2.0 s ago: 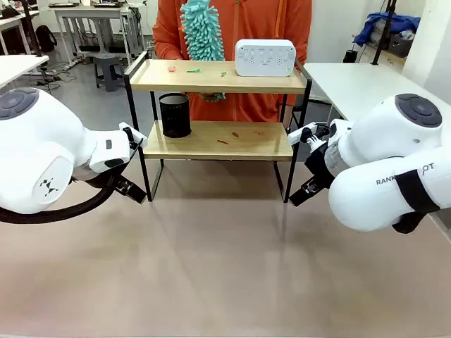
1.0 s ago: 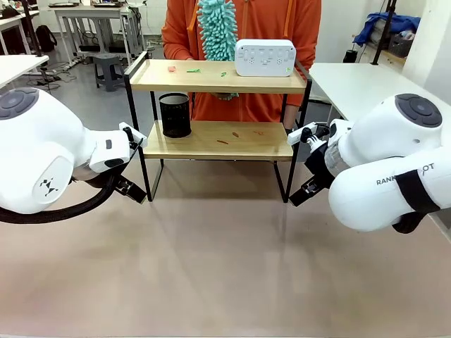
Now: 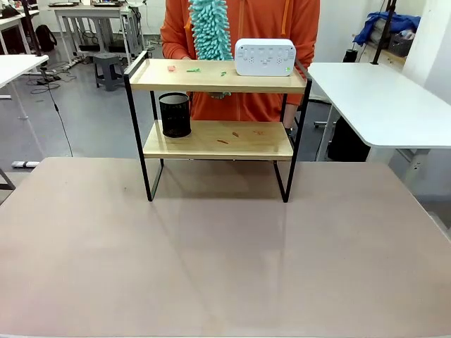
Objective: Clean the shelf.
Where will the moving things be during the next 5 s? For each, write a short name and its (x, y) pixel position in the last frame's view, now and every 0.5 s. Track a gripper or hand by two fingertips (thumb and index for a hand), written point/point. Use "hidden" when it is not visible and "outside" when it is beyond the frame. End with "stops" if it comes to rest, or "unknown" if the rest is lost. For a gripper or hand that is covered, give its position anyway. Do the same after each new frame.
turquoise microfiber duster: (210, 25) (197, 23) (118, 32) (97, 75) (91, 77) (89, 76) (88, 76) (88, 75) (89, 73) (92, 69) (65, 71)
hand on the left: (218, 82)/(225, 94) (203, 73)/(211, 89) (173, 65)/(171, 76) (133, 53)/(127, 73) (128, 54)/(123, 74) (125, 54)/(120, 75) (124, 54)/(120, 75) (123, 54)/(120, 75) (124, 52)/(119, 74) (120, 81)/(124, 99) outside
robot's left gripper: outside outside outside outside outside (18, 56)/(37, 95) (50, 62)/(63, 100) (64, 82)/(64, 83) (68, 83)/(69, 85) (69, 84)/(71, 89) (45, 90)/(47, 94)

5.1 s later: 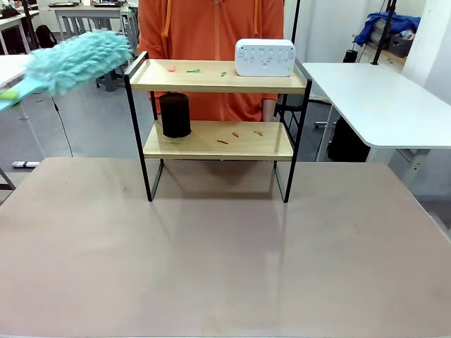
turquoise microfiber duster: (58, 71) (10, 127) (8, 147) (9, 146) (9, 146) (11, 159) (21, 225) (46, 205) (76, 162) (81, 160) (102, 158)
black mesh pen holder: (175, 115) (175, 115) (175, 115) (175, 115) (204, 71) (218, 26) (214, 21) (218, 27) (234, 21) (252, 18) (258, 17)
hand on the left: outside (158, 130)/(156, 141) (161, 120)/(159, 133) (200, 105)/(148, 110) (215, 68)/(201, 73) (226, 19)/(213, 16) (222, 13)/(209, 11) (227, 20)/(215, 18) (242, 14)/(233, 11) (259, 11)/(253, 8) (265, 10)/(258, 7)
hand on the right: outside outside outside outside (287, 144)/(290, 156) outside outside outside outside (291, 147)/(293, 160) (296, 150)/(298, 163)
robot's left gripper: (21, 98)/(23, 102) outside outside outside outside outside outside outside (35, 193)/(35, 194) (14, 197)/(14, 198) (60, 187)/(58, 188)

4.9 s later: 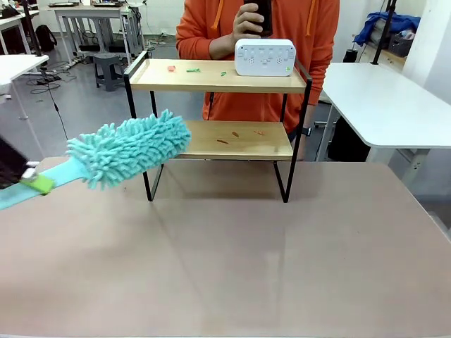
turquoise microfiber duster: (94, 163) (130, 138) (156, 129) (176, 134) (197, 139) (215, 144) (224, 156) (204, 175) (167, 180) (81, 166) (12, 154)
thin red paper scrap: (223, 142) (223, 142) (223, 142) (227, 143) (232, 145) (241, 154) (253, 189) (255, 199) stops
red paper scrap: (235, 134) (235, 134) (235, 134) (239, 135) (243, 136) (256, 140) (274, 154) (284, 193) (288, 211) stops
crumpled salmon paper scrap: (259, 132) (259, 132) (259, 132) (259, 132) (259, 132) (268, 135) (285, 143) (298, 184) (302, 203) stops
robot's left gripper: (44, 193)/(43, 194) (105, 162)/(102, 164) (141, 150)/(137, 152) (166, 158)/(162, 159) (183, 164)/(179, 165) (203, 168)/(200, 169) (201, 179)/(197, 179) (168, 201)/(166, 200) (146, 202)/(144, 201) (21, 216)/(21, 216) outside

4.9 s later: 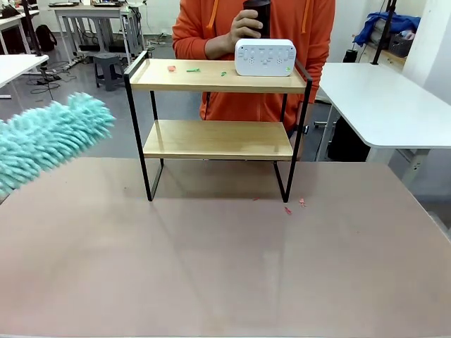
turquoise microfiber duster: (13, 155) (9, 149) (8, 147) (8, 147) (8, 147) (8, 114) (16, 55) (40, 31) (54, 20) (107, 19) (129, 40)
black mesh pen holder: (256, 20) (254, 23) (197, 94) (176, 114) stops
white power strip: (265, 58) (265, 58) (265, 58) (265, 58) (263, 53) (236, 22) (214, 8) (210, 9) (209, 7) (222, 5) (235, 4)
hand on the left: (263, 15)/(257, 13) (261, 18)/(255, 17) (212, 87)/(185, 88) (221, 66)/(208, 71) (244, 46)/(253, 43) (224, 19)/(242, 14) (204, 4)/(224, 1) (201, 4)/(220, 1) (199, 2)/(219, 1) (211, 1)/(231, 0) (224, 0)/(245, 0)
hand on the right: (294, 149)/(296, 162) (293, 148)/(295, 161) (293, 148)/(295, 161) (293, 147)/(295, 161) (292, 147)/(294, 160) (288, 145)/(290, 157) outside outside outside (283, 144)/(285, 156) (288, 145)/(290, 157)
robot's left gripper: outside outside outside outside outside outside outside outside outside (94, 28)/(90, 33) (124, 55)/(119, 58)

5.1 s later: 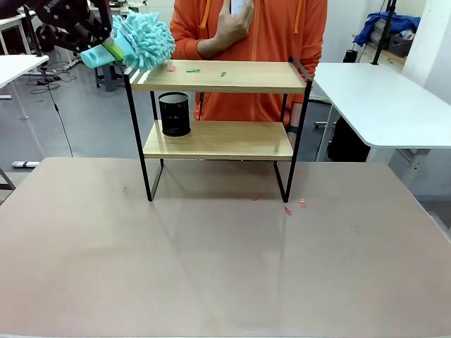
turquoise microfiber duster: (131, 45) (150, 61) (177, 71) (169, 89) (137, 83) (78, 51) (14, 33) (9, 71) (10, 74) (12, 76) (16, 70)
white power strip: (238, 4) (245, 4) (247, 4) (249, 4) (249, 4) (250, 4) (251, 4) (254, 16) (259, 46) (261, 57) (261, 58)
pink paper scrap: (171, 68) (183, 70) (218, 88) (228, 201) (231, 202) stops
long green paper scrap: (193, 70) (193, 70) (225, 80) (240, 168) (240, 185) (240, 195) stops
small green paper scrap: (223, 74) (223, 74) (236, 79) (245, 169) (246, 209) (247, 234) stops
hand on the left: (227, 0)/(248, 0) (233, 0)/(255, 0) (236, 0)/(258, 0) (237, 0)/(260, 0) (238, 0)/(261, 0) (239, 0)/(262, 0) (240, 0)/(263, 0) (241, 5)/(259, 12) (240, 17)/(248, 43) (241, 12)/(237, 28) (227, 120)/(220, 131)
robot's left gripper: (123, 58)/(119, 61) (141, 76)/(136, 78) (167, 89)/(163, 92) (126, 105)/(124, 108) (78, 101)/(78, 105) outside outside outside outside outside outside

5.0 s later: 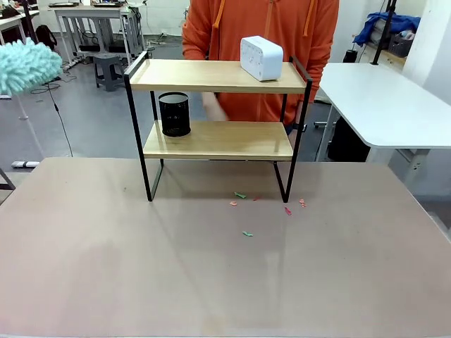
turquoise microfiber duster: (16, 70) (29, 26) (38, 30) (73, 59) (125, 124) (156, 137) (163, 137) (165, 137) (163, 137) (165, 141) (167, 144)
hand on the left: (227, 120)/(220, 131) (209, 130)/(203, 140) (200, 132)/(195, 142) outside outside outside outside outside outside outside outside
robot's left gripper: outside outside outside outside outside/(0, 137) (12, 135)/(21, 140) (32, 130)/(39, 135) (34, 132)/(41, 137) (33, 131)/(40, 136) (19, 119)/(50, 142) (16, 112)/(49, 137)
robot's right gripper: outside outside outside (416, 80)/(441, 32) (306, 82)/(311, 31) (278, 139)/(281, 95) (282, 166)/(289, 123) (274, 165)/(276, 148) (274, 163)/(274, 159) stops

